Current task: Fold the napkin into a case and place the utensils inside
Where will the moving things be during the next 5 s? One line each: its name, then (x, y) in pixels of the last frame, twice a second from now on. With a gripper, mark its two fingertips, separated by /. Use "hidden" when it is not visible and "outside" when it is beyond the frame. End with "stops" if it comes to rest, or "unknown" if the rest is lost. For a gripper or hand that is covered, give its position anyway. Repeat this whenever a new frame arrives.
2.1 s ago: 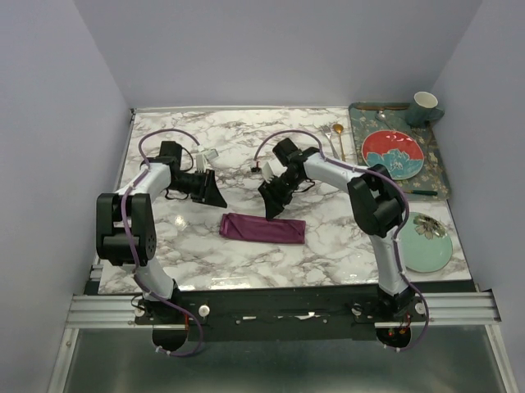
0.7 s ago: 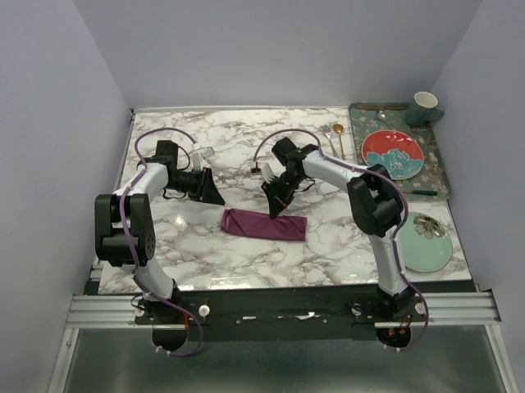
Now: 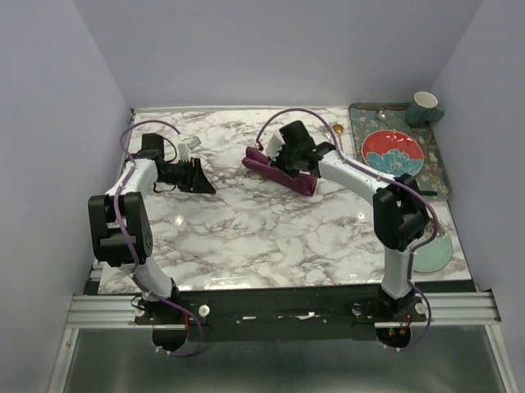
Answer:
purple folded napkin: (279, 172) (276, 185) (267, 196) (269, 199) (270, 202) (270, 204) (270, 205) (267, 217) (264, 231) (266, 237) (266, 237)
robot's left gripper: (211, 190)/(215, 190) (209, 189)/(213, 189) (207, 189)/(211, 190) (229, 192)/(232, 192) (236, 195)/(237, 196) (235, 188)/(237, 188) (233, 179)/(236, 180) (239, 170)/(244, 172) (261, 193)/(265, 195) (256, 180)/(265, 184) (240, 143)/(251, 149)
robot's right gripper: (282, 171)/(282, 171) (278, 189)/(278, 189) (270, 214)/(274, 198) (290, 191)/(299, 177) (292, 220)/(298, 209) (285, 223)/(293, 213) (292, 223)/(299, 216) (278, 254)/(285, 246) (277, 254)/(287, 246) (303, 179)/(321, 171) (332, 135)/(344, 132)

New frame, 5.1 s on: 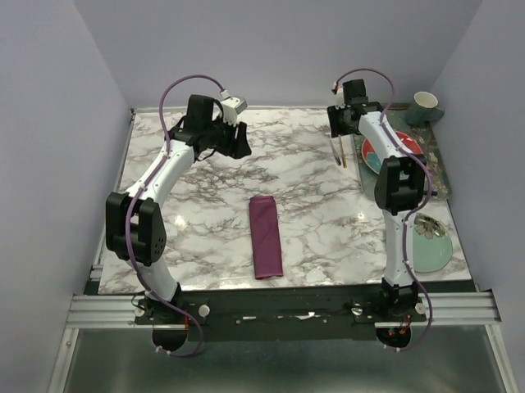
gold spoon: (340, 143) (340, 143) (342, 143) (342, 143) (336, 113) (318, 141) (309, 178) (307, 196) (304, 198) (301, 207) (296, 214)
robot's left gripper: (240, 146)/(250, 152) (239, 151)/(250, 155) (235, 152)/(245, 156) (225, 137)/(236, 140) (214, 127)/(234, 133) (215, 116)/(229, 144) (270, 162)/(269, 181) (276, 166)/(276, 185) (282, 181)/(282, 183) (281, 190)/(281, 190) (277, 202)/(277, 202)
robot's right gripper: (333, 136)/(345, 134) (339, 143)/(348, 141) (341, 146)/(347, 145) (343, 147)/(345, 146) (338, 131)/(338, 131) (322, 136)/(322, 136) (316, 187)/(316, 187) (312, 198)/(312, 198) (307, 199)/(307, 199) (309, 208)/(308, 193) (300, 229)/(300, 215)

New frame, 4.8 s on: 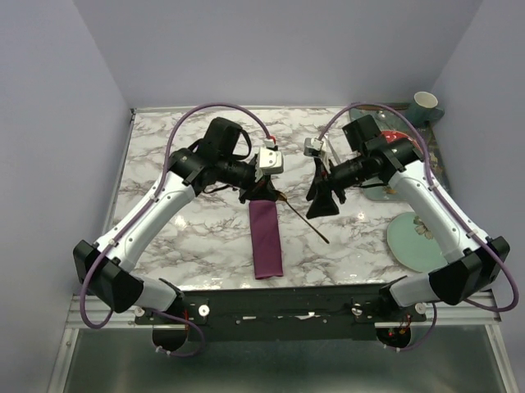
gold spoon: (298, 214) (293, 212) (280, 197) (276, 197) (276, 200) (274, 198) (267, 196) (254, 203) (255, 209) (254, 214) (256, 224)
robot's left gripper: (278, 199)/(278, 199) (273, 198)/(273, 198) (249, 174)/(255, 179) (251, 153)/(256, 156) (250, 152)/(254, 156) (258, 165)/(259, 165) (255, 160)/(255, 160) (250, 173)/(250, 173) (251, 178)/(251, 178) (251, 186)/(251, 186) (253, 197)/(253, 197)
robot's right gripper: (306, 216)/(306, 200) (295, 221)/(295, 221) (279, 210)/(279, 210) (272, 209)/(272, 209) (272, 211)/(272, 211) (272, 211)/(272, 211) (273, 205)/(279, 203) (290, 197)/(297, 196) stops

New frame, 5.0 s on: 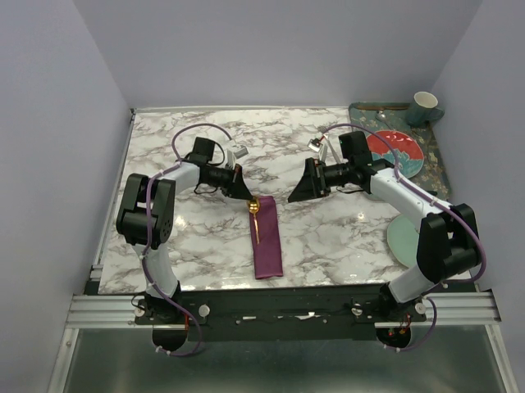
robot's left gripper: (253, 197)/(253, 197) (257, 205)/(257, 205) (255, 204)/(258, 206) (248, 170)/(255, 178) (247, 172)/(254, 179) (247, 171)/(255, 177) (247, 166)/(254, 172) (246, 164)/(253, 169) (240, 161)/(249, 167) stops
robot's right gripper: (289, 199)/(297, 199) (289, 199)/(297, 199) (288, 187)/(299, 184) (316, 148)/(329, 144) (326, 144)/(336, 141) (327, 148)/(336, 145) (328, 148)/(336, 146) (333, 149)/(333, 149) (330, 142)/(330, 142) (329, 142)/(334, 141) (334, 157)/(338, 156)

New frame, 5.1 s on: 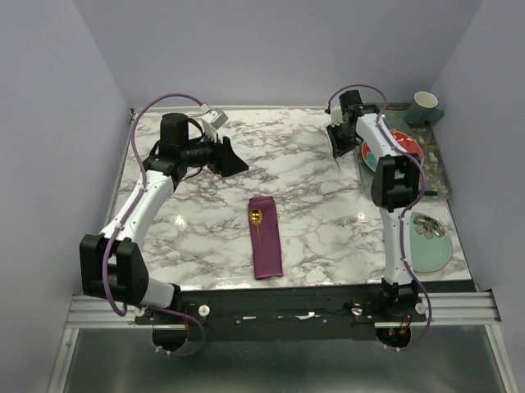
silver fork: (332, 151) (332, 151) (332, 151) (326, 145) (304, 129) (283, 159) (281, 162) (280, 163) (278, 164) (277, 165) (269, 187)
robot's left gripper: (240, 159)/(248, 166) (238, 158)/(246, 165) (237, 159)/(246, 165) (236, 157)/(245, 163) (231, 140)/(240, 148) (249, 133)/(253, 143) (262, 136)/(266, 144) (266, 134)/(267, 136) (266, 130)/(267, 131) (264, 135)/(264, 135) (263, 156)/(263, 156)
robot's right gripper: (334, 158)/(338, 156) (334, 162)/(339, 160) (333, 167)/(339, 165) (336, 169)/(336, 169) (318, 147)/(318, 147) (298, 192)/(298, 192) (295, 195)/(295, 195) (293, 196)/(293, 196) (293, 197)/(293, 197) (291, 201)/(293, 191) (295, 197)/(301, 192)

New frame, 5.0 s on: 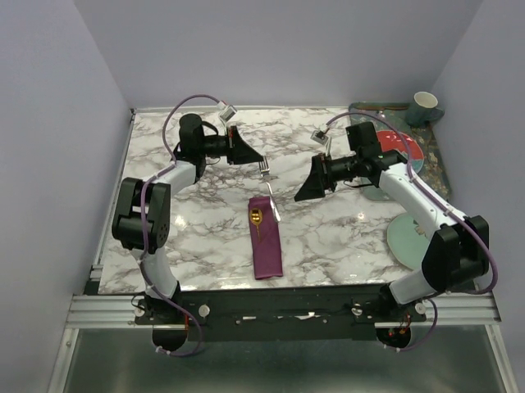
silver fork: (269, 188) (267, 198) (273, 205) (274, 207) (272, 207) (272, 207) (272, 208) (269, 204) (268, 198) (271, 198) (273, 202)
robot's left gripper: (263, 156)/(263, 156) (263, 168)/(263, 168) (270, 172)/(270, 172) (273, 175)/(273, 175) (272, 175)/(272, 175) (272, 175)/(272, 175) (265, 171)/(264, 169) (226, 146)/(223, 134) (220, 125)/(214, 114) (184, 116)/(202, 106) (194, 155)/(213, 153)
robot's right gripper: (295, 197)/(301, 192) (290, 172)/(293, 168) (277, 183)/(278, 178) (277, 183)/(277, 177) (276, 184)/(276, 178) (272, 184)/(273, 183) (271, 183)/(271, 183) (266, 177)/(266, 177) (267, 175)/(267, 175) (272, 173)/(272, 173) (269, 182)/(269, 182)

